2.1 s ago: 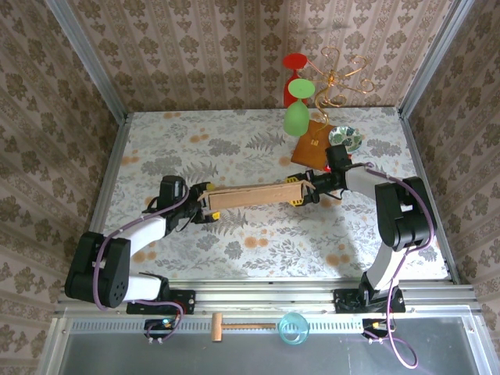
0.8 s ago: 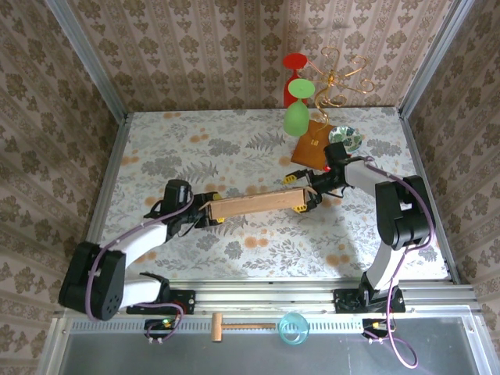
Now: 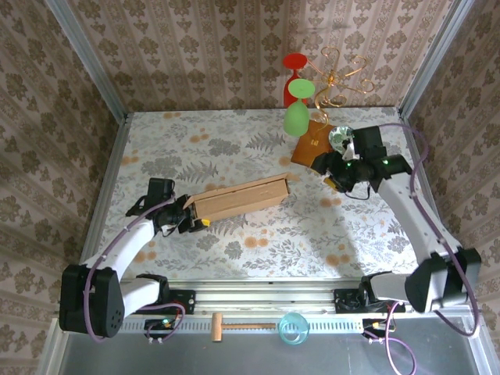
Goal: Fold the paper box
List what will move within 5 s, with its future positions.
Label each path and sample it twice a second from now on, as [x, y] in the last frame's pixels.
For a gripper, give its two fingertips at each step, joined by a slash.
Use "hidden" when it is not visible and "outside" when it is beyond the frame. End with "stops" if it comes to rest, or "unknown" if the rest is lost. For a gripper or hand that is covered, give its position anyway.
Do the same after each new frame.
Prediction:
brown cardboard box: [239, 198] [234, 195] [233, 193] [233, 192] [232, 190] [231, 189] [230, 189] [229, 191] stops
robot's left gripper: [208, 220]/[204, 206] [203, 217]/[200, 203] [202, 214]/[200, 200] [202, 213]/[200, 199] [203, 212]/[200, 199] [203, 212]/[200, 199] [202, 211]/[199, 199] [194, 206]/[189, 182] [179, 215]/[178, 188] [156, 187]/[162, 179] [166, 192]/[180, 188]
robot's right gripper: [312, 169]/[324, 180] [291, 176]/[302, 168] [281, 171]/[287, 166] [281, 168]/[281, 168] [280, 167]/[280, 167] [276, 166]/[277, 166] [275, 166]/[275, 166] [273, 166]/[273, 166] [270, 164]/[270, 164] stops

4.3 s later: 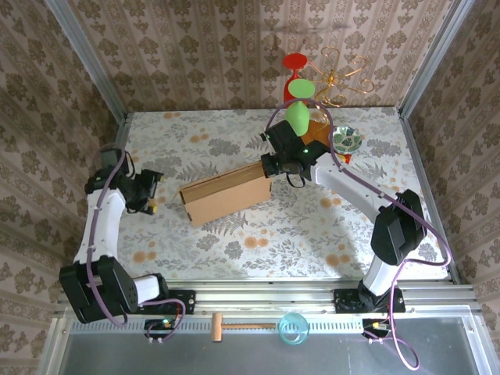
robot's left gripper: [156, 204]/[162, 182] [162, 192]/[174, 186] [169, 193]/[183, 191] [173, 193]/[180, 192] [177, 191]/[179, 190] [179, 191]/[180, 191] [180, 190]/[181, 190] [181, 194]/[181, 193] [182, 197]/[182, 197] stops
robot's right gripper: [269, 163]/[270, 163] [269, 163]/[270, 163] [269, 163]/[269, 163] [268, 163]/[268, 163] [268, 163]/[268, 163] [268, 163]/[268, 163] [269, 164]/[269, 164] [268, 164]/[269, 164] [269, 167]/[270, 167] [272, 163]/[291, 166] [269, 160]/[278, 181]

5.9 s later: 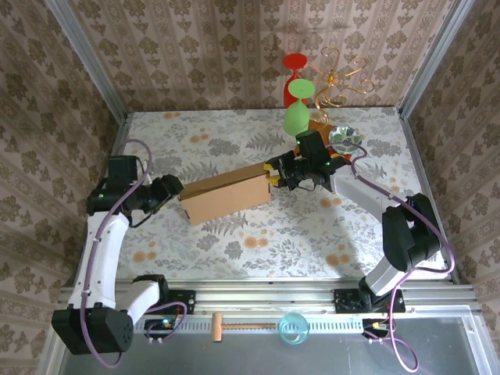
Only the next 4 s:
brown cardboard box: [227, 193] [226, 193] [227, 192] [230, 191] [238, 194] [245, 197] stops
robot's left gripper: [169, 198]/[181, 188] [176, 200]/[182, 190] [180, 196]/[180, 195] [188, 194]/[188, 193] [198, 214]/[203, 209] [163, 194]/[181, 176] [132, 205]/[160, 193] [147, 182]/[174, 180] [144, 179]/[171, 176]
robot's right gripper: [265, 169]/[268, 178] [265, 170]/[268, 178] [265, 172]/[267, 177] [272, 171]/[274, 174] [288, 199]/[293, 203] [319, 167]/[343, 181] [351, 189]/[381, 195] [336, 178]/[363, 179] [335, 174]/[362, 175]

